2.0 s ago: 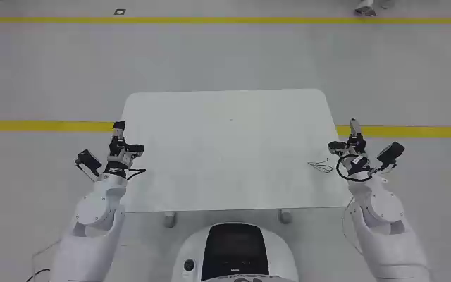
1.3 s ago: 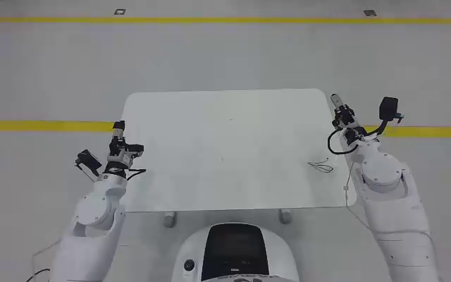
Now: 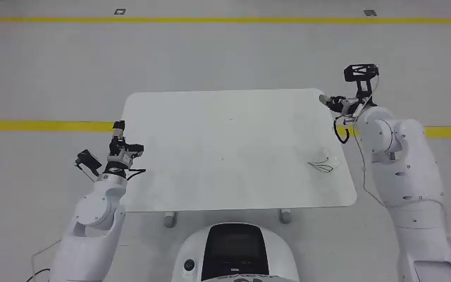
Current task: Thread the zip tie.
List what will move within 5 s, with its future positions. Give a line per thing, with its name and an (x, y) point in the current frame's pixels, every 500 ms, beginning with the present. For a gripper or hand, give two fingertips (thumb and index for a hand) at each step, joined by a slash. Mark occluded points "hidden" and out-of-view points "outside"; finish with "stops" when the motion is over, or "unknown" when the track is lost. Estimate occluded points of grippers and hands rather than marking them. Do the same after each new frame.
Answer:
robot's right gripper: (316, 98)/(358, 95) (313, 113)/(355, 100) (318, 128)/(351, 100) (310, 134)/(341, 108) (299, 154)/(324, 129) (307, 158)/(333, 135) (312, 169)/(335, 142) (311, 170)/(334, 144) (310, 177)/(329, 148) (313, 172)/(332, 143) (318, 169)/(336, 145)

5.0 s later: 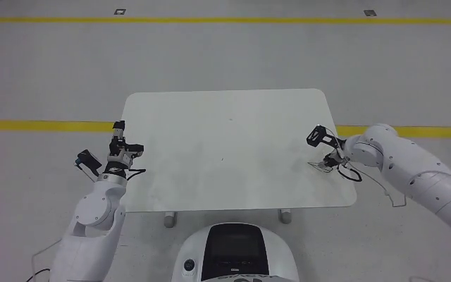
robot's right gripper: (318, 169)/(336, 145) (322, 160)/(325, 157) (317, 165)/(318, 163) (316, 165)/(320, 161) (314, 166)/(318, 160) (312, 167)/(318, 160) (311, 170)/(317, 162) (313, 167)/(318, 161) (314, 170)/(321, 163) stops

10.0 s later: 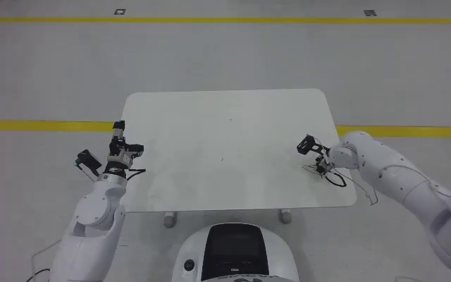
black zip tie: (314, 166) (315, 165) (316, 164) (316, 164) (316, 164) (318, 162) (320, 161) (320, 159) (320, 159) (320, 158) (317, 156)
robot's right gripper: (314, 171)/(320, 165) (313, 167)/(318, 161) (313, 165)/(318, 159) (313, 167)/(317, 162) (315, 165)/(316, 164) (316, 163)/(316, 163) (318, 162)/(319, 161) (319, 161)/(320, 161) (318, 160)/(318, 160) (318, 158)/(319, 158) (315, 156)/(315, 156)

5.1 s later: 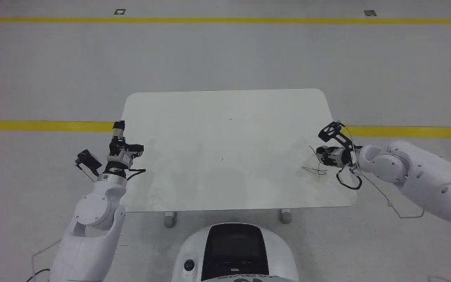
black zip tie: (316, 155) (318, 152) (306, 155) (305, 151) (306, 146) (307, 142) (304, 145) (301, 149) (296, 151) (289, 153) (281, 156)
robot's left gripper: (137, 146)/(120, 122) (137, 146)/(120, 122) (137, 146)/(120, 122) (137, 146)/(120, 122) (137, 146)/(120, 122) (137, 146)/(120, 122) (137, 146)/(120, 122) (188, 135)/(187, 119) (200, 134)/(199, 120) (236, 139)/(246, 134) (258, 154)/(264, 150)
robot's right gripper: (315, 156)/(315, 156) (316, 152)/(317, 152) (304, 157)/(305, 157) (312, 146)/(312, 146) (312, 142)/(312, 142) (306, 141)/(306, 141) (305, 140)/(305, 140) (300, 147)/(300, 148) (297, 148)/(297, 148) (291, 149)/(291, 150) (278, 155)/(278, 156)

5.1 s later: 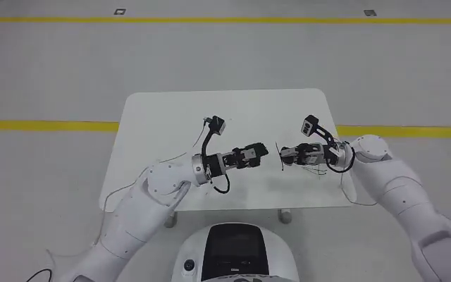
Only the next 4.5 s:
black zip tie: (280, 157) (276, 160) (274, 166) (271, 171) (270, 174) (270, 176) (270, 176) (267, 173) (263, 168) (258, 154)
robot's left gripper: (258, 154)/(264, 150) (255, 162)/(269, 153) (257, 164)/(271, 155) (258, 165)/(271, 154) (264, 164)/(271, 159) (265, 166)/(271, 162) (268, 165)/(269, 164) (268, 165)/(268, 165) (260, 156)/(260, 156) (254, 143)/(254, 143)
robot's right gripper: (279, 155)/(279, 155) (275, 159)/(275, 159) (273, 162)/(273, 162) (269, 169)/(269, 169) (268, 171)/(268, 171) (267, 172)/(267, 172) (267, 172)/(267, 172) (268, 172)/(267, 173) (281, 154)/(274, 172) (280, 144)/(269, 162)

